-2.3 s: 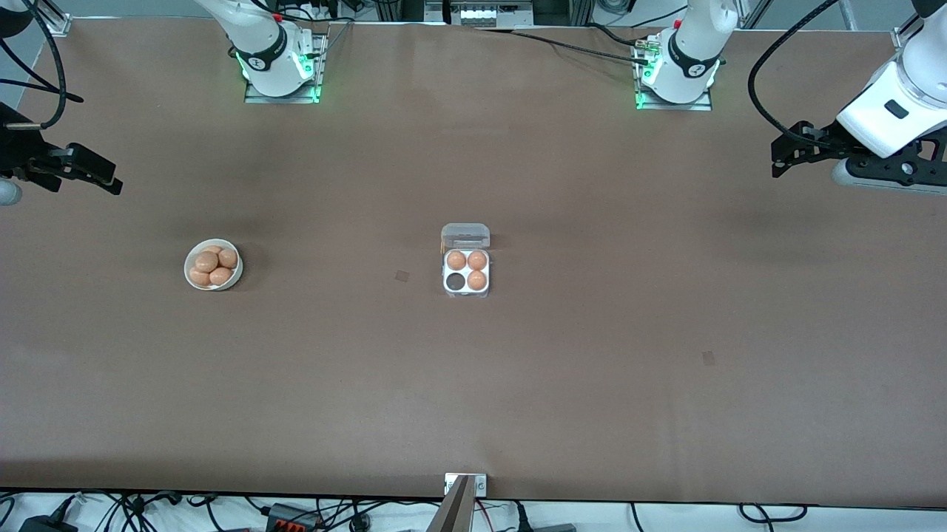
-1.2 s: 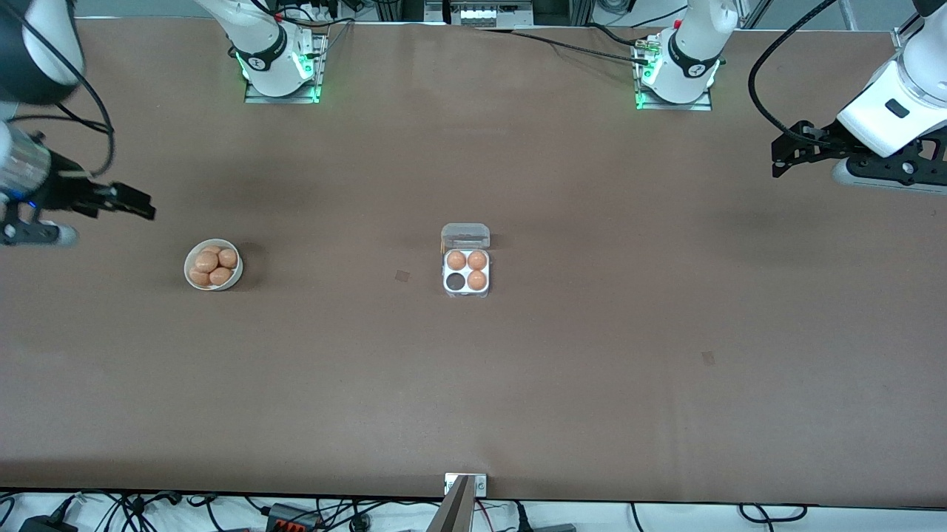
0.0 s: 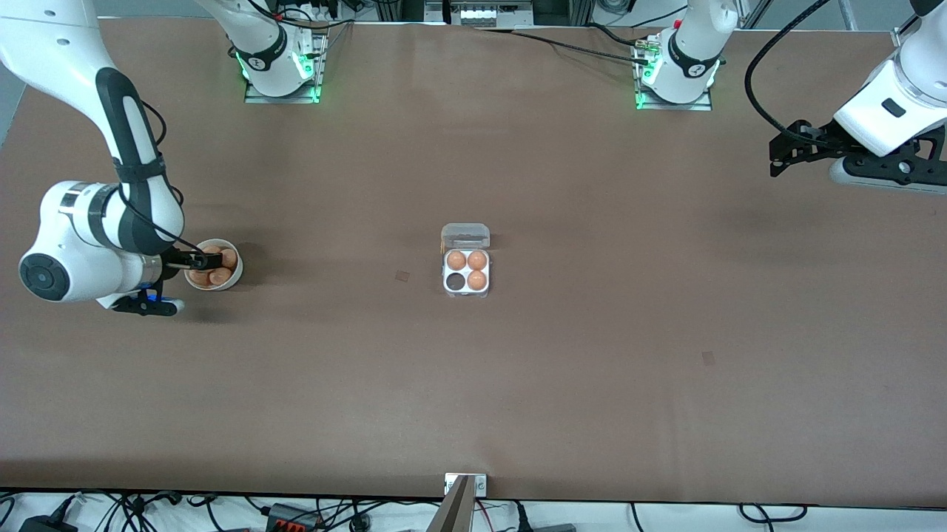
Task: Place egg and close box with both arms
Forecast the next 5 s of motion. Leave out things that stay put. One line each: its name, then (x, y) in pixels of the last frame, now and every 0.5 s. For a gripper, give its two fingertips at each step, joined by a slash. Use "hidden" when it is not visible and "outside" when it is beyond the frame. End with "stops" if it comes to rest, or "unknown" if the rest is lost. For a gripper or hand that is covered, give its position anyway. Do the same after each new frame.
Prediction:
brown egg: (206, 262) (206, 262) (206, 262) (205, 263) (202, 267) (231, 273) (286, 282) (385, 290) (441, 283) (453, 284) (455, 283)
robot's right gripper: (179, 253)/(218, 257) (182, 256)/(221, 259) (188, 257)/(218, 260) (193, 257)/(217, 260) (194, 261)/(213, 263) (184, 267)/(205, 267) (280, 284)/(302, 278) (371, 293)/(393, 288) (429, 283)/(450, 280) (438, 286)/(458, 284) (440, 284)/(460, 282)

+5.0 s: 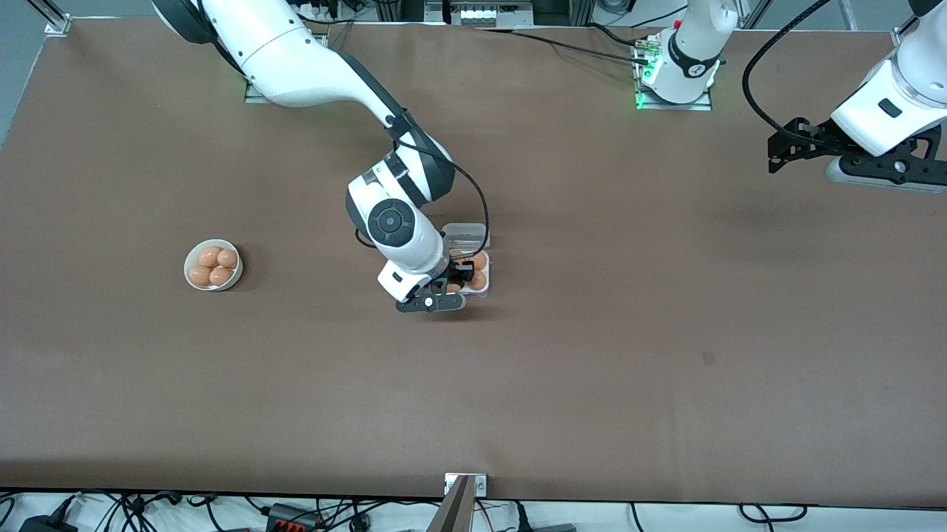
clear plastic egg box lid: (466, 235) (466, 235) (466, 235) (466, 235) (466, 235) (466, 235) (466, 235) (466, 235) (466, 235) (466, 244) (466, 256)
robot's left gripper: (773, 168)/(835, 175) (773, 168)/(835, 174) (773, 167)/(835, 174) (761, 158)/(820, 165) (757, 181)/(803, 187) (732, 181)/(736, 181) (592, 200)/(592, 200) (502, 206)/(502, 206) (473, 209)/(473, 209) (467, 241)/(467, 241) (478, 260)/(478, 260)
robot's right gripper: (440, 284)/(459, 283) (445, 279)/(466, 277) (420, 282)/(462, 279) (287, 288)/(335, 291) (167, 279)/(218, 288) (74, 262)/(130, 267) (54, 221)/(114, 225) (69, 201)/(126, 205) stops

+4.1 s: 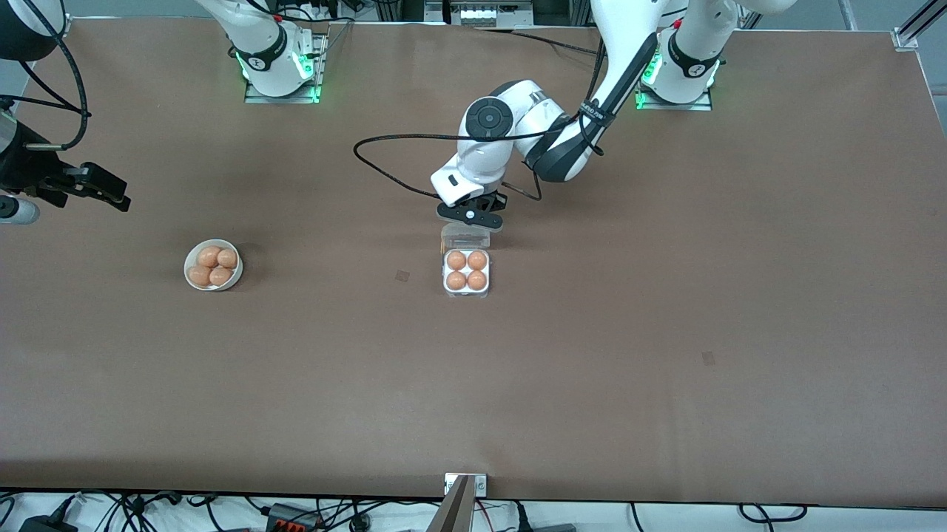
clear plastic egg box lid: (466, 235) (466, 246) (466, 258) (466, 269) stops
robot's left gripper: (472, 212)/(473, 212) (468, 249)/(468, 250) (487, 257)/(488, 257) (597, 223)/(599, 224) (718, 207)/(748, 211) (757, 160)/(815, 173) (811, 179)/(878, 188) (794, 188)/(856, 197) stops
robot's right gripper: (66, 202)/(124, 206) (65, 202)/(123, 206) (67, 202)/(124, 206) (64, 201)/(122, 205) (63, 199)/(121, 201) (53, 187)/(113, 191) (60, 175)/(119, 179) stops

